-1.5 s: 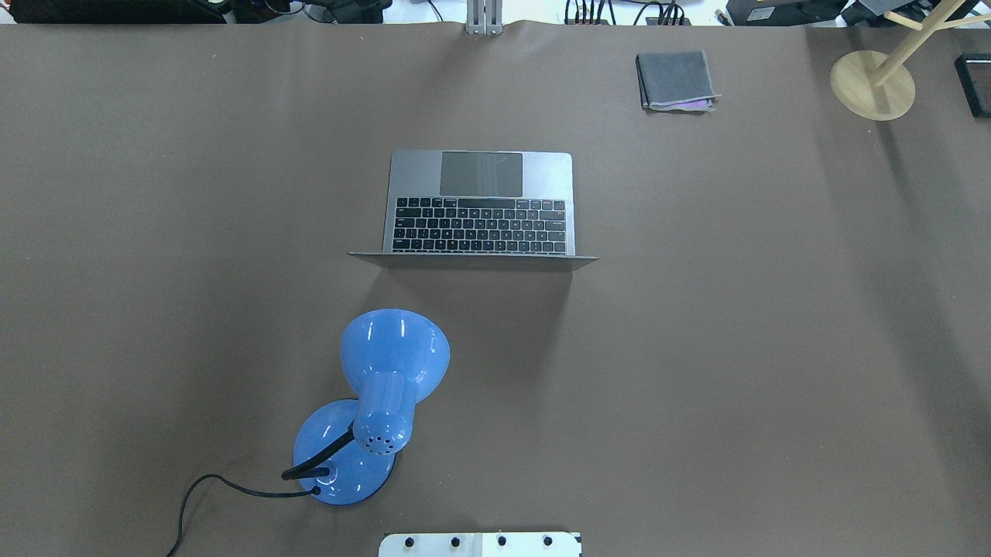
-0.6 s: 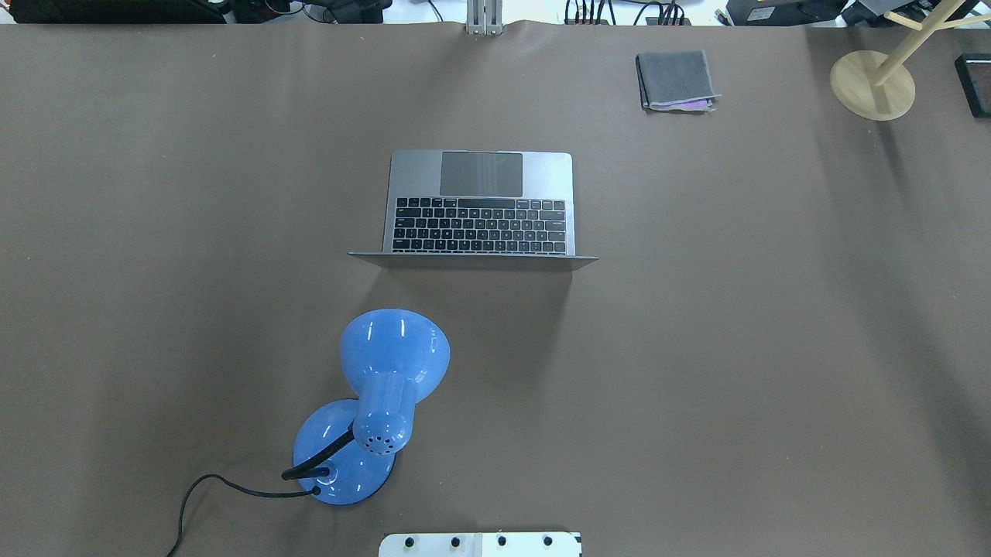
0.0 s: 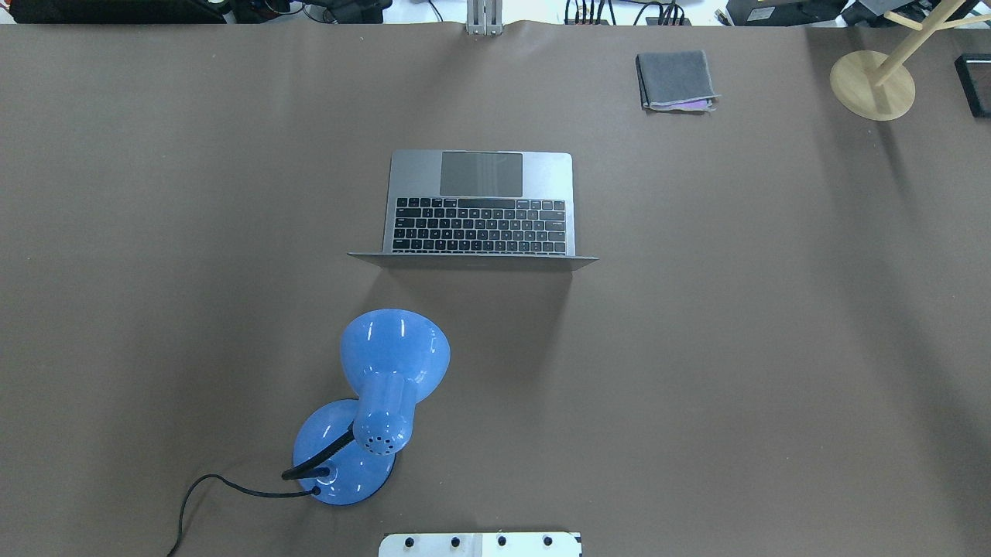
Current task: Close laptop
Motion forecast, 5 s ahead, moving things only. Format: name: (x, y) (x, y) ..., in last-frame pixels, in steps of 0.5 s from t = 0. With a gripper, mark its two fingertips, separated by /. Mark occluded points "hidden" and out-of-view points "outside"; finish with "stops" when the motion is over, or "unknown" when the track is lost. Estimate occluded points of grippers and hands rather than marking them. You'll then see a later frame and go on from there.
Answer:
robot's left gripper: outside outside outside outside (79, 220)/(114, 230) (217, 279)/(232, 281) (313, 319)/(313, 319) (352, 325)/(352, 325) (369, 319)/(369, 319) (376, 309)/(376, 309) (375, 268)/(375, 268)
robot's right gripper: outside outside outside (928, 213)/(981, 213) (822, 238)/(862, 246) (773, 283)/(775, 283) (706, 313)/(706, 313) (639, 320)/(639, 320) (598, 301)/(598, 301) (580, 288)/(580, 288) (574, 271)/(574, 271)

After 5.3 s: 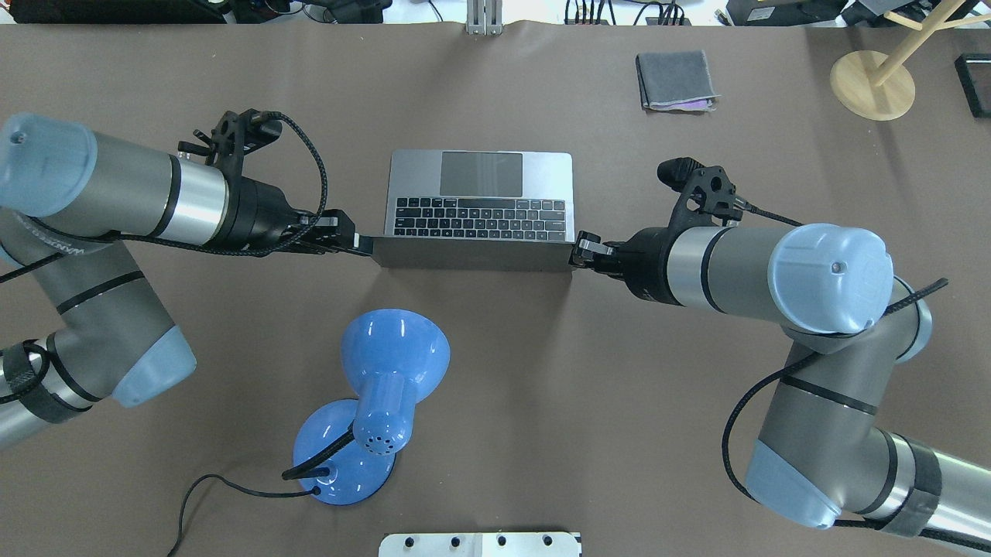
robot's left gripper: (371, 249)/(371, 249) (374, 222)/(374, 222) (377, 205)/(377, 205) (391, 177)/(391, 177) (393, 155)/(393, 155) (392, 143)/(392, 143) (393, 158)/(393, 158) (400, 159)/(400, 159) (378, 158)/(379, 158) (214, 137)/(250, 139) (4, 109)/(68, 133)
robot's right gripper: (573, 258)/(573, 258) (573, 224)/(573, 224) (576, 181)/(576, 181) (579, 161)/(579, 161) (578, 161)/(578, 161) (572, 162)/(572, 162) (573, 170)/(573, 170) (571, 168)/(571, 168) (643, 164)/(646, 165) (767, 157)/(805, 159) (963, 179)/outside

